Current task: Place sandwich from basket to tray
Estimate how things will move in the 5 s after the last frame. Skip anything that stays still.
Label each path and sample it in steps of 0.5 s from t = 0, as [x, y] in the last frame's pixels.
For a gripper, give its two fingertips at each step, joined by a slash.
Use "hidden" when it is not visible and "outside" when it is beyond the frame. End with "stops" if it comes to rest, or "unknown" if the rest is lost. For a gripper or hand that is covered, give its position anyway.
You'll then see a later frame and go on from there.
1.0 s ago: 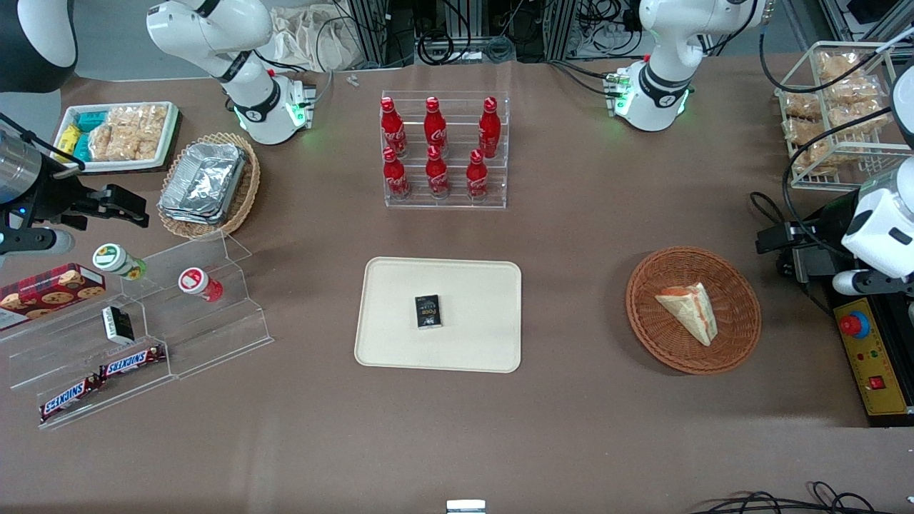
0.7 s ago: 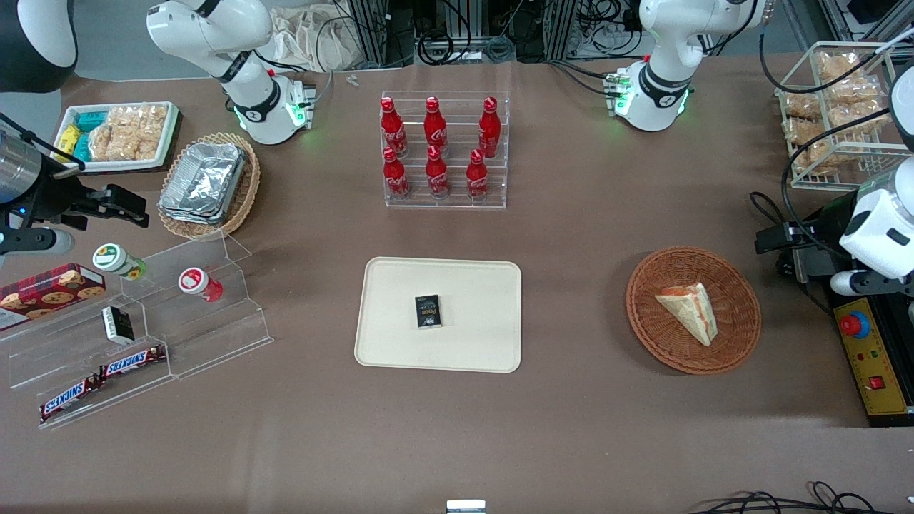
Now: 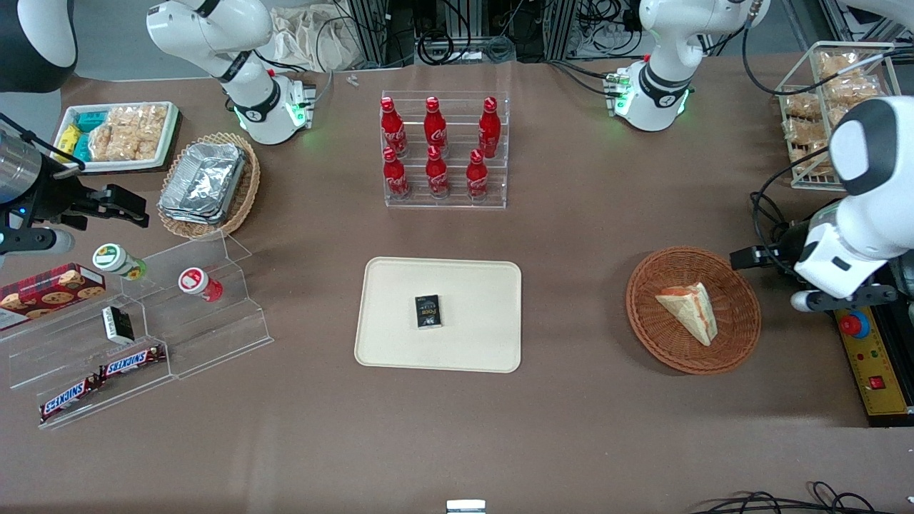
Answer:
triangular wrapped sandwich: [690, 310] [690, 310] [690, 310] [690, 310] [694, 304] [684, 292] [644, 282] [572, 292] [524, 306] [501, 313] [498, 314]
gripper: [735, 270]/[783, 264] [716, 277]/[753, 262] [700, 308]/[729, 285] [691, 318]/[716, 295] [694, 311]/[707, 298] [714, 290]/[724, 282] [671, 271]/[685, 267] [565, 279]/[578, 279] [515, 290]/[528, 292] [501, 298]/[512, 299] [491, 301]/[518, 303]

